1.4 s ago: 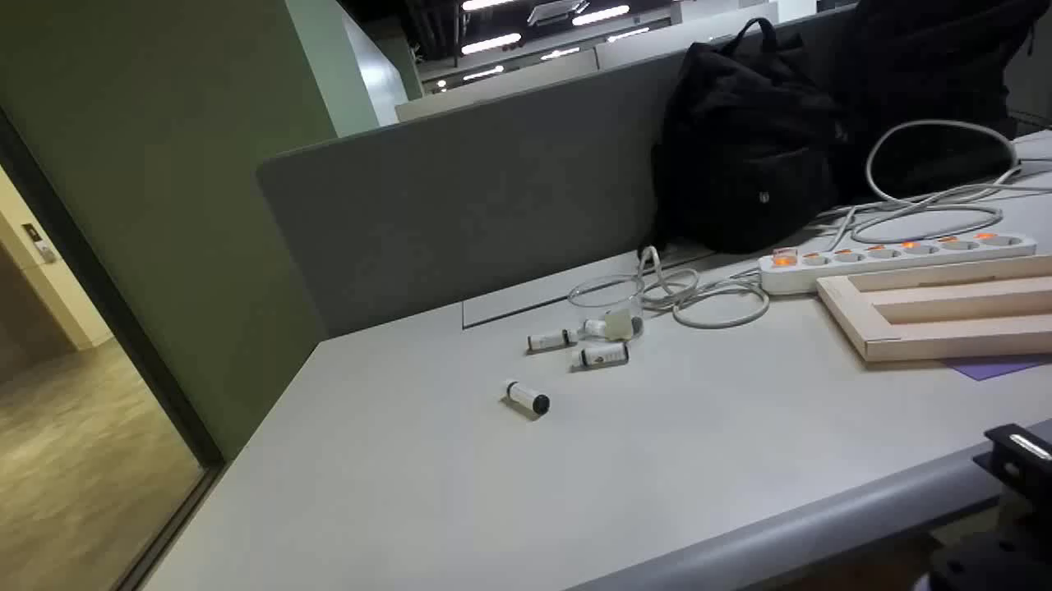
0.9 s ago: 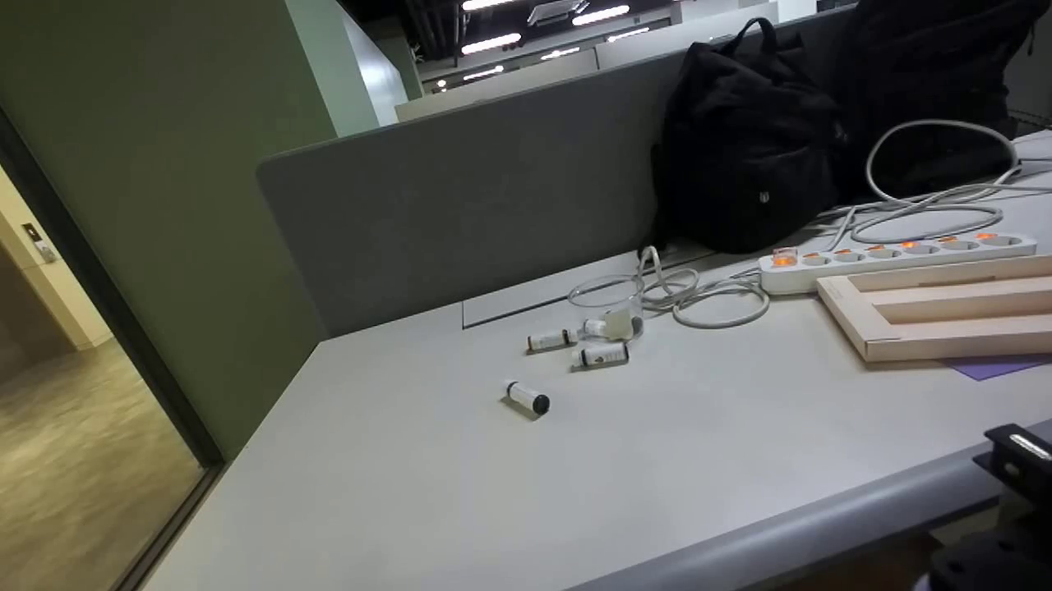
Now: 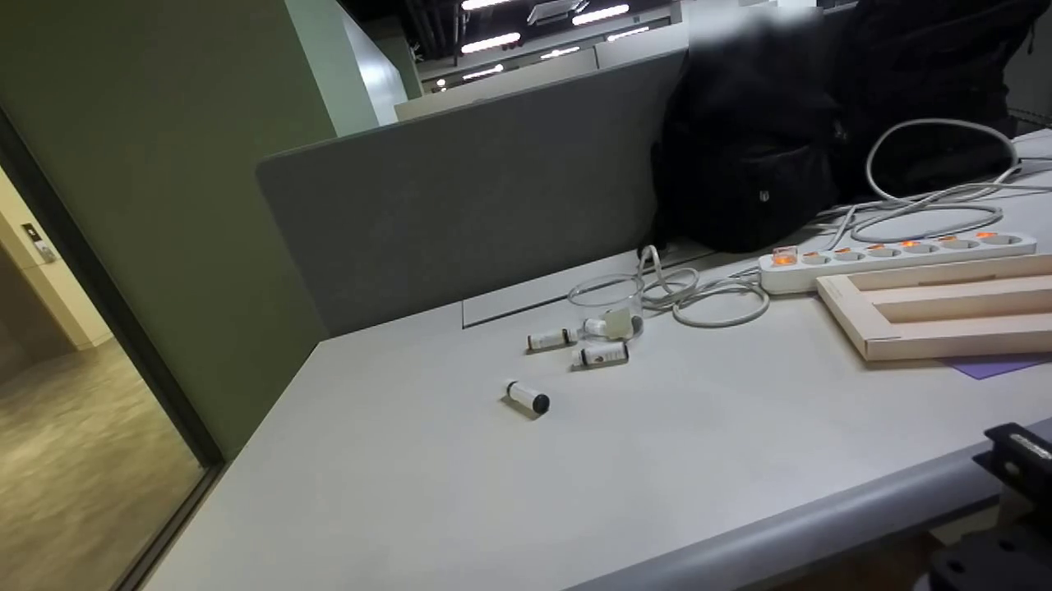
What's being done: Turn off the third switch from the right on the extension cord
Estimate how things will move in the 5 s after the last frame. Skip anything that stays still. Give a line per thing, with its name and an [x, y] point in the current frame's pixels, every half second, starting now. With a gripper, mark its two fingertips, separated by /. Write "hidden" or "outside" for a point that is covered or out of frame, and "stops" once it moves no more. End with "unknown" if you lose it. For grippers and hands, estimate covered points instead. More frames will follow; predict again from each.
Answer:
black robot gripper: outside [950, 57]/[1040, 30] [978, 80]/[1050, 62] [944, 116]/[1016, 113] [923, 173]/[959, 179] [938, 201]/[946, 204] [924, 210]/[930, 212] [917, 222]/[922, 223] [909, 233]/[915, 235] [903, 240]/[908, 242] [901, 240]/[907, 242]

